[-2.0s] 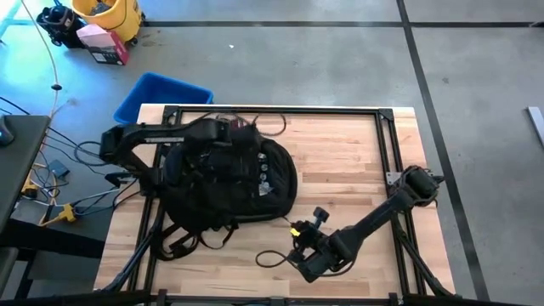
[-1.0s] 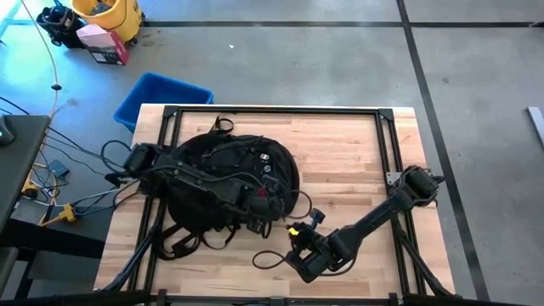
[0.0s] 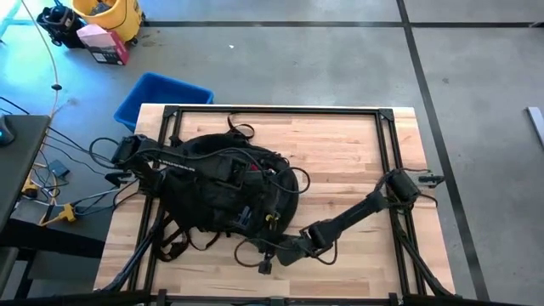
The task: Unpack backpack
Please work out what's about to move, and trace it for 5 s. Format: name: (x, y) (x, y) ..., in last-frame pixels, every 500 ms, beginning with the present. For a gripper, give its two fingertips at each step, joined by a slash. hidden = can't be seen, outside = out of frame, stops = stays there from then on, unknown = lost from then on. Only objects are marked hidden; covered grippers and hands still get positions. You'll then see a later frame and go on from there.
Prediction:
black backpack with pins: (229, 185) (236, 189) (237, 190) (237, 190) (236, 190) (235, 189) (233, 189) (234, 189) (251, 187) (262, 190) (266, 195)
robot's left gripper: (272, 202)/(272, 202) (274, 214)/(271, 219) (266, 230)/(259, 238) (278, 236)/(271, 242) (279, 240)/(278, 242) (273, 238)/(273, 238) (271, 240)/(270, 240) (249, 232)/(249, 232) (214, 216)/(214, 216) (216, 212)/(217, 214) (227, 182)/(228, 184)
robot's right gripper: (246, 244)/(246, 244) (268, 241)/(268, 241) (268, 240)/(268, 240) (270, 255)/(270, 255) (270, 256)/(270, 256) (279, 258)/(280, 244) (272, 234)/(273, 223) (278, 231)/(278, 231) (301, 220)/(302, 220) (301, 231)/(301, 231) (268, 263)/(269, 261)

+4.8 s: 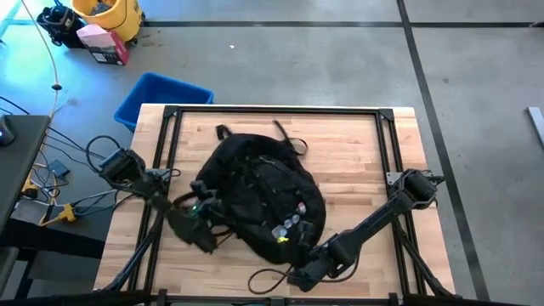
black backpack with pins: (264, 195) (270, 197) (277, 199) stops
robot's left gripper: (221, 187)/(222, 190) (226, 180)/(226, 181) (223, 186)/(223, 186) (221, 190)/(221, 190) (202, 187)/(202, 187) (203, 173)/(203, 173) (193, 159)/(193, 159) (209, 178)/(209, 178) (212, 168)/(212, 168) (211, 167)/(211, 167) (211, 162)/(211, 162)
robot's right gripper: (284, 251)/(285, 250) (263, 258)/(263, 247) (282, 207)/(290, 193) (276, 214)/(281, 203) (310, 195)/(315, 186) (329, 185)/(333, 180) (319, 178)/(320, 173) (324, 181)/(324, 175) (325, 181)/(326, 176) (339, 174)/(339, 168) (343, 167)/(343, 162)

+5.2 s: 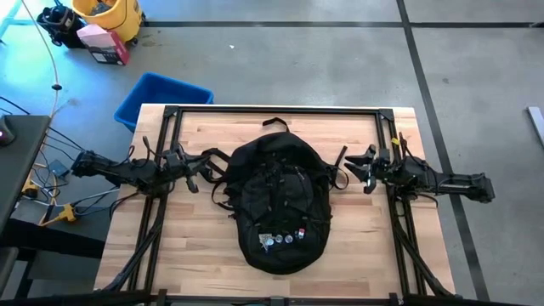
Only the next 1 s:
robot's left gripper: (210, 157)/(210, 157) (209, 151)/(209, 151) (206, 144)/(206, 144)

